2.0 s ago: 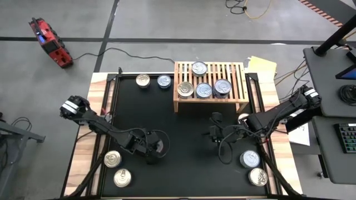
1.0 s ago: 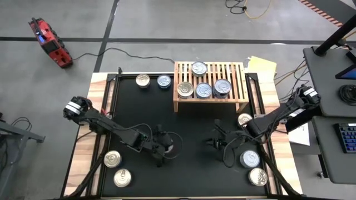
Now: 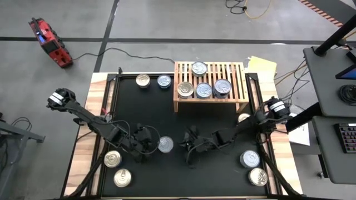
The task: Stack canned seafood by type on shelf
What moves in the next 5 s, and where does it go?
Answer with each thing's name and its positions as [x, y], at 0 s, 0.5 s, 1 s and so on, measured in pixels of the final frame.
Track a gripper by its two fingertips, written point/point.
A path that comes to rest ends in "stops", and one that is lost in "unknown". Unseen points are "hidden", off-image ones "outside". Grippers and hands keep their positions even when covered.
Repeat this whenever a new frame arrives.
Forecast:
pink can with silver lid: [165, 144] [165, 144] [165, 144] [165, 144] [166, 144] [166, 144] [167, 144] [171, 142] [172, 136] [171, 135] [170, 134]
left gripper: [152, 135]/[149, 154] [151, 133]/[149, 152] [156, 142]/[154, 152] [160, 142]/[155, 147] [160, 143]/[157, 146] [160, 143]/[157, 146] [161, 144]/[157, 147] [162, 144]/[157, 147] [163, 141]/[158, 145] [164, 136]/[162, 141] [166, 130]/[166, 137]
right gripper: [179, 144]/[185, 146] [176, 143]/[181, 145] [170, 143]/[175, 145] [171, 143]/[174, 145] [172, 143]/[174, 145] [172, 143]/[174, 145] [172, 143]/[174, 146] [176, 142]/[175, 146] [177, 138]/[174, 142] stops

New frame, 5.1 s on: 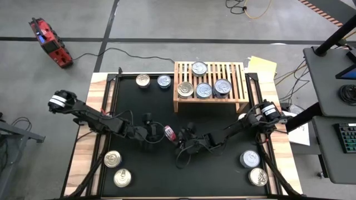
pink can with silver lid: [170, 133] [171, 136] [170, 136] [181, 129] [195, 98] [206, 75] [215, 65] [216, 66] [215, 69] [217, 69] [218, 69]
right gripper: [175, 137]/[171, 141] [175, 137]/[172, 141] [175, 135]/[171, 139] [185, 127]/[183, 133] [198, 97]/[199, 100] [206, 74]/[210, 76] [215, 63]/[218, 68] [216, 63]/[219, 68] [216, 67]/[219, 72] stops

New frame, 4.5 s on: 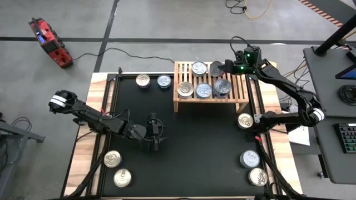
right gripper: [218, 67]/[221, 72] [218, 67]/[221, 72] [219, 68]/[222, 72] [221, 67]/[223, 74] [222, 66]/[224, 76] [218, 67]/[221, 76] [213, 67]/[218, 76] [210, 68]/[215, 76] [209, 67]/[214, 76] [212, 67]/[217, 76] [215, 92]/[220, 99]

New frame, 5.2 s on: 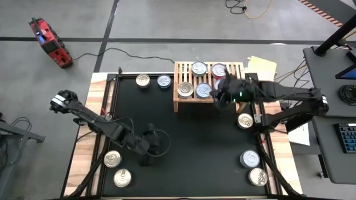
can with gold lid: [113, 159] [113, 159] [113, 159] [113, 159] [115, 158] [128, 153] [138, 153] [145, 155] [156, 152] [166, 149] [166, 149]
left gripper: [158, 138]/[154, 153] [135, 147]/[126, 159] [127, 148]/[116, 160] [121, 151]/[110, 162] [122, 153]/[112, 164] [133, 146]/[125, 159] [142, 145]/[136, 160] [146, 147]/[145, 162] [154, 144]/[159, 159] [163, 141]/[167, 157] [160, 141]/[162, 157]
right gripper: [211, 94]/[216, 106] [205, 116]/[213, 120] [209, 120]/[215, 124] [210, 122]/[216, 126] [208, 122]/[215, 127] [208, 123]/[214, 127] [207, 123]/[214, 127] [208, 123]/[214, 128] [208, 123]/[215, 128] [205, 131]/[212, 134] [196, 136]/[203, 139]

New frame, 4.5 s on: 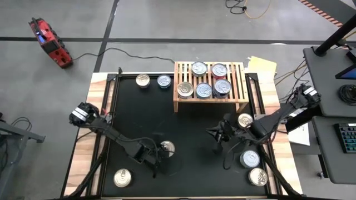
left gripper: [163, 141]/[167, 157] [160, 141]/[162, 157] [157, 141]/[158, 157] [156, 143]/[155, 156] [159, 148]/[156, 154] [160, 149]/[157, 152] [161, 152]/[157, 148] [163, 153]/[158, 146] [163, 152]/[158, 147] [163, 153]/[158, 147] [164, 155]/[160, 146]
right gripper: [205, 131]/[212, 134] [196, 136]/[203, 139] [188, 141]/[194, 144] [180, 146]/[185, 148] [174, 149]/[178, 150] [171, 150]/[176, 151] [172, 148]/[175, 151] [171, 149]/[174, 151] [171, 150]/[174, 152] [174, 148]/[173, 153] [176, 147]/[172, 153]

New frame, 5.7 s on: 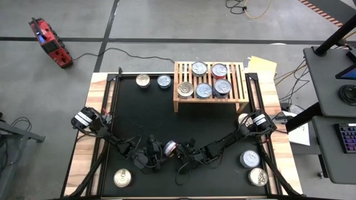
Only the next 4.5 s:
can with gold lid: [171, 148] [172, 147] [171, 147] [169, 146] [167, 146] [162, 145] [159, 152] stops
left gripper: [170, 156]/[166, 144] [170, 155]/[168, 143] [170, 154]/[167, 142] [168, 152]/[165, 142] [167, 151]/[164, 142] [163, 149]/[158, 141] [160, 154]/[158, 149] stops
right gripper: [176, 147]/[172, 153] [176, 146]/[172, 152] [176, 146]/[173, 153] [177, 146]/[173, 154] [177, 147]/[174, 156] [177, 157]/[175, 161] [171, 165]/[178, 165] [169, 163]/[175, 164] [166, 157]/[169, 159] [164, 153]/[166, 157]

